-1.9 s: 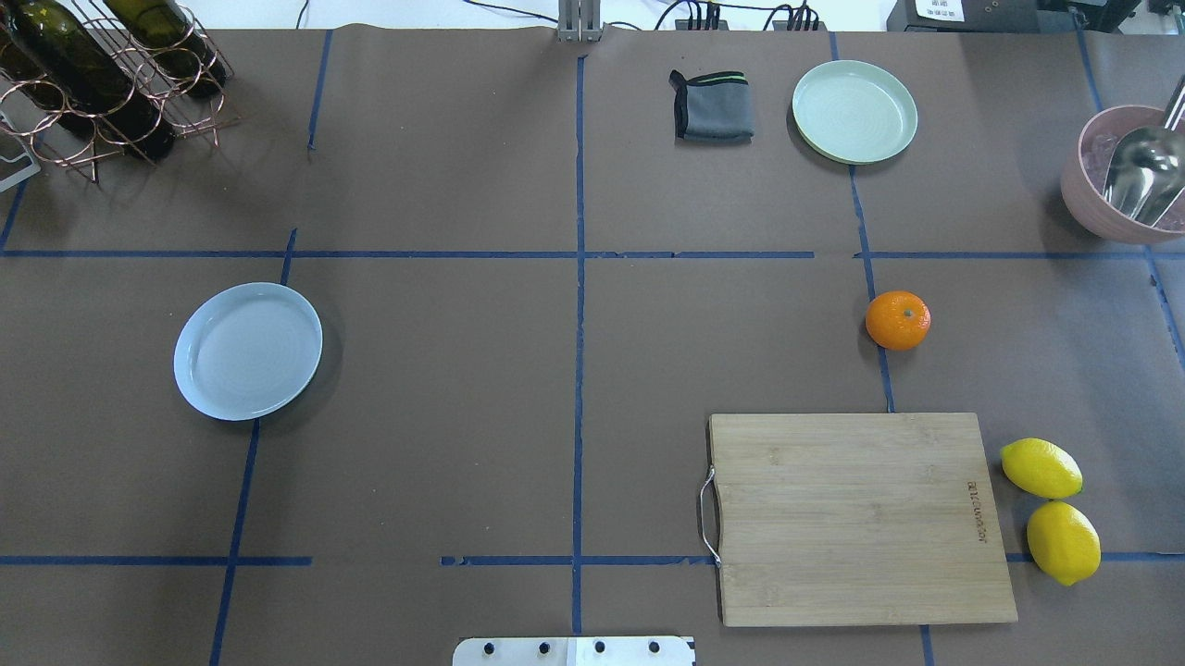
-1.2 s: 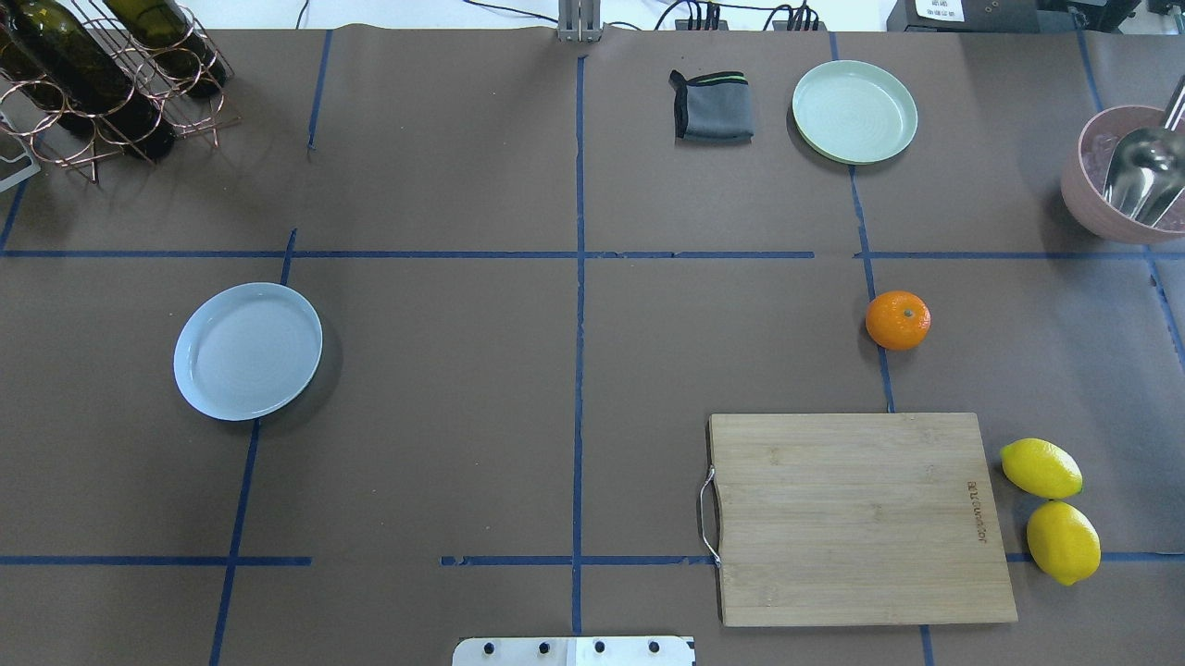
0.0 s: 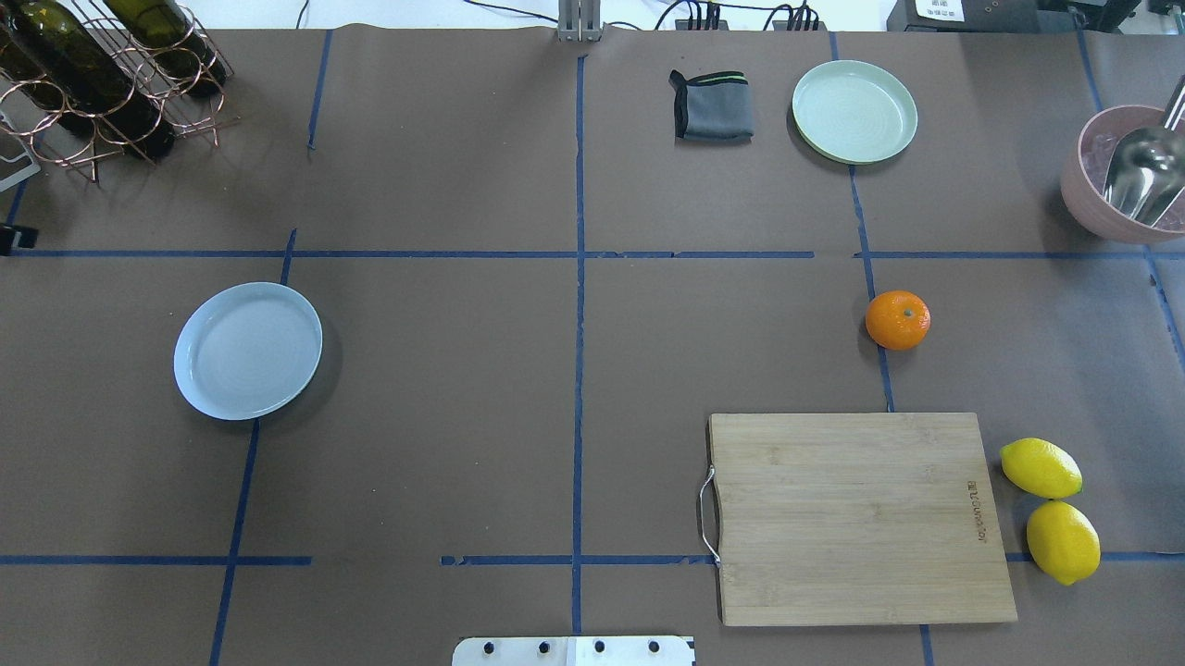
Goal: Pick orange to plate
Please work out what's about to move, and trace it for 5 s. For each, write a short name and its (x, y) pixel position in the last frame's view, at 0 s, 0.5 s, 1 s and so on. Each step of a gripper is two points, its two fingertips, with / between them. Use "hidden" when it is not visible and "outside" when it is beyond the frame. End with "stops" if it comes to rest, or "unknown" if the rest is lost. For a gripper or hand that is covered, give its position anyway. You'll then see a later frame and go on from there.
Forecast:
light blue plate: (248, 352) (248, 352) (248, 352) (249, 352) (252, 352) (297, 322) (370, 273) (457, 277) (551, 307) (579, 319) (581, 324)
robot's left gripper: (29, 239)/(89, 253) (134, 301)/(170, 301) (168, 322)/(200, 322) (184, 330)/(210, 330) (195, 332)/(203, 332) (208, 327)/(210, 327) (273, 279)/(275, 279) (421, 240)/(422, 240) (501, 289)/(503, 289) (514, 310)/(518, 311) (472, 283)/(531, 289)

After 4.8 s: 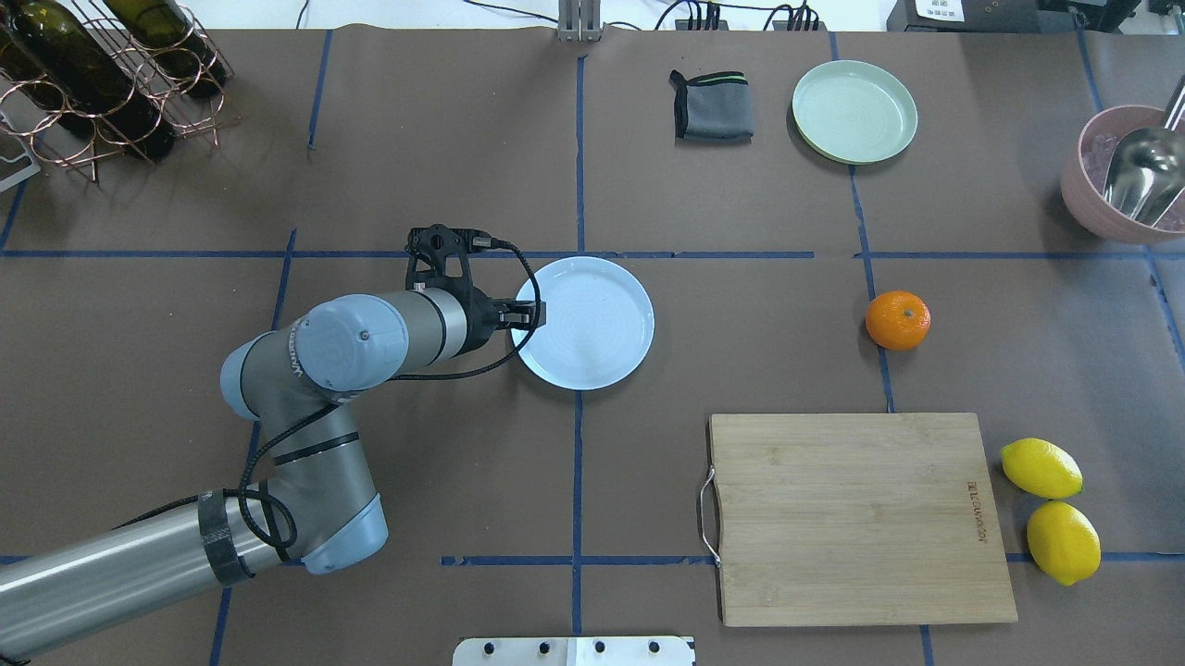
orange: (898, 320) (898, 320) (898, 320) (898, 320) (898, 320) (898, 320) (898, 320) (898, 320) (889, 316) (878, 312) (867, 308)
robot's left gripper: (494, 302)/(535, 305) (391, 241)/(456, 260) (151, 173)/(219, 202) outside outside outside stops
robot's right gripper: outside outside outside outside (1133, 237)/outside (948, 264)/(1014, 245) (882, 296)/(945, 280) (872, 310)/(934, 294) (868, 319)/(929, 302) (863, 331)/(923, 314) (850, 330)/(900, 315)

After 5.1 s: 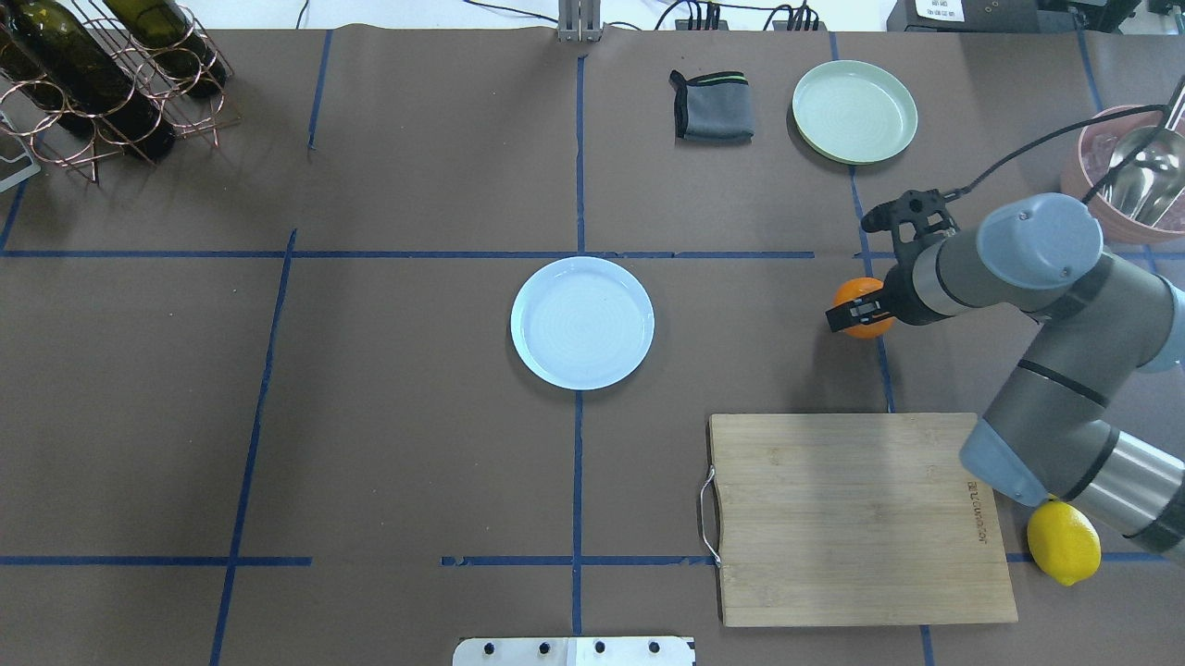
orange: (865, 307) (772, 308) (679, 310) (586, 311) stops
robot's right gripper: (836, 324)/(886, 309) (684, 314)/(740, 306) (552, 312)/(609, 312) (548, 321)/(604, 321) (552, 320)/(608, 320) (554, 291)/(622, 292) (723, 174)/(796, 166) (1023, 147)/(1093, 117) outside outside outside

